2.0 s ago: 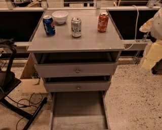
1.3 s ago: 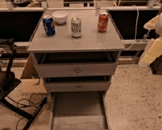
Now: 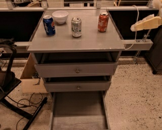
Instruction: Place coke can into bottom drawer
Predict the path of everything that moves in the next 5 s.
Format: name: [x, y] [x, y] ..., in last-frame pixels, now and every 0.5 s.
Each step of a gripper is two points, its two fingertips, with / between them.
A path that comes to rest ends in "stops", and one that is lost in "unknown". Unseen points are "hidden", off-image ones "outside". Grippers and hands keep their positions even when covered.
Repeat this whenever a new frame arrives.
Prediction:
red coke can: [103, 22] [103, 22] [103, 22] [103, 22] [103, 22] [103, 22] [103, 22] [102, 21] [101, 19] [100, 17] [108, 13]
robot gripper: [131, 28]/[153, 3] [126, 28]/[147, 5] [115, 25]/[136, 11] [109, 23]/[129, 14] [104, 22]/[124, 14] [101, 21]/[118, 14] [99, 20]/[113, 14] [98, 17]/[104, 13] [97, 15]/[102, 11] [96, 13]/[102, 10] [103, 9]/[109, 5]

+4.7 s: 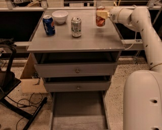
red coke can: [100, 17] [111, 11] [119, 12] [124, 21] [122, 36] [120, 47] [112, 65] [104, 79] [97, 83] [88, 90] [82, 97]
robot gripper: [96, 13]/[102, 9] [106, 7]/[112, 3] [114, 6]/[121, 2] [119, 16]/[126, 9] [118, 32]/[125, 25] [116, 45]/[123, 37] [108, 64]/[115, 55] [101, 80]/[106, 69] [94, 84]/[99, 74] [86, 91]/[90, 82] [79, 99]/[84, 89]

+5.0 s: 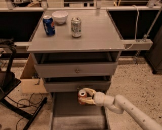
red coke can: [82, 97] [80, 100] [78, 102] [76, 105] [73, 108] [72, 111] [72, 111] [72, 112] [78, 113] [86, 114] [88, 114]
robot gripper: [79, 99]/[84, 89] [78, 102]/[81, 92] [76, 105]/[79, 95] [74, 108]/[76, 98] [71, 111]/[74, 101] [70, 113]/[72, 104] [70, 114]/[72, 105] [70, 114]/[72, 105] [72, 116]/[73, 102] [75, 118]/[76, 98] [85, 118]/[83, 96]

